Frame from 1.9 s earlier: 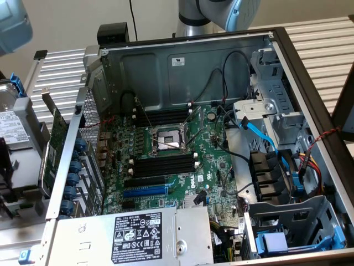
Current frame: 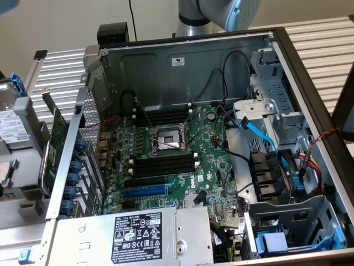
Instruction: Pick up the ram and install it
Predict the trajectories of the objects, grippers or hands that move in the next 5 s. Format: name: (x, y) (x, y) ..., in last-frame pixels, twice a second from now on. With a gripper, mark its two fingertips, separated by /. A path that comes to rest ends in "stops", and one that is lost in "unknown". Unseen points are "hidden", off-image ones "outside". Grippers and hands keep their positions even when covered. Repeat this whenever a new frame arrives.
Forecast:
green RAM stick: (0, 196) (0, 186) (0, 175) (0, 165) (0, 155) (0, 143) (0, 132) (0, 116) (4, 106) (12, 102) (25, 100)
black two-finger gripper: outside outside outside outside outside outside outside (3, 111)/(5, 108) (9, 108)/(10, 104) (19, 103)/(20, 99) (33, 101)/(34, 98)

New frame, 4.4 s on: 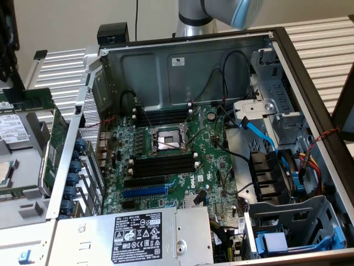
green RAM stick: (10, 102) (22, 100) (36, 98) (51, 96) (66, 94) (80, 92) (95, 90) (111, 88) (126, 86) (136, 81) (142, 76)
black two-finger gripper: (16, 103)/(18, 100) (30, 101)/(32, 98) (45, 99)/(46, 96) (60, 97)/(62, 93) (76, 94)/(78, 91) (92, 92)/(93, 88) (108, 90)/(109, 86) (124, 88)/(124, 84) (139, 85)/(140, 82) (149, 80)/(149, 77) (155, 75)/(155, 71)

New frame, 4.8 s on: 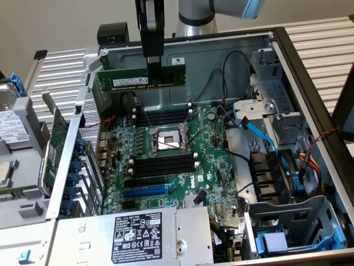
green RAM stick: (142, 78) (143, 72) (144, 70) (147, 73) (149, 75) (151, 78) (153, 81) (153, 85) (154, 90) (154, 94) (155, 96)
black two-finger gripper: (155, 77)/(155, 74) (155, 71)/(155, 68) (156, 68)/(156, 65) (158, 71)/(158, 68) (160, 74)/(160, 71) (162, 77)/(162, 74) (164, 80)/(164, 78) (164, 84)/(164, 81) (165, 89)/(165, 86) (165, 94)/(165, 91) (166, 96)/(166, 93)

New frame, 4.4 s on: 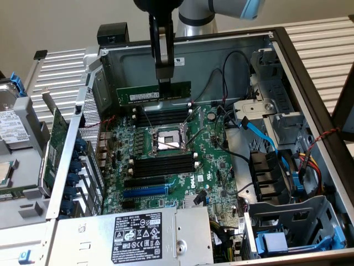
green RAM stick: (154, 94) (155, 96) (155, 98) (155, 100) (155, 102) (156, 106) (156, 109) (157, 111) (157, 113) (158, 116) (158, 118)
black two-finger gripper: (165, 93)/(165, 90) (166, 95)/(166, 92) (166, 97)/(166, 94) (166, 99)/(166, 97) (166, 101)/(166, 99) (166, 105)/(166, 102) (166, 108)/(166, 105) (167, 110)/(167, 108) (167, 113)/(167, 110) (168, 115)/(168, 113) (168, 117)/(168, 115)

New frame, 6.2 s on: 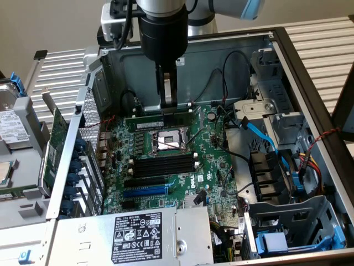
green RAM stick: (159, 123) (160, 124) (160, 127) (161, 130) (161, 134) (161, 139) (162, 144) (163, 147) (163, 149) (163, 151) (164, 153)
black two-finger gripper: (169, 122)/(169, 120) (169, 124)/(169, 121) (170, 126)/(170, 124) (170, 130)/(170, 127) (171, 134)/(171, 131) (171, 139)/(171, 136) (172, 143)/(172, 140) (172, 147)/(172, 144) (172, 149)/(172, 146) (173, 151)/(173, 148) (173, 153)/(173, 150)

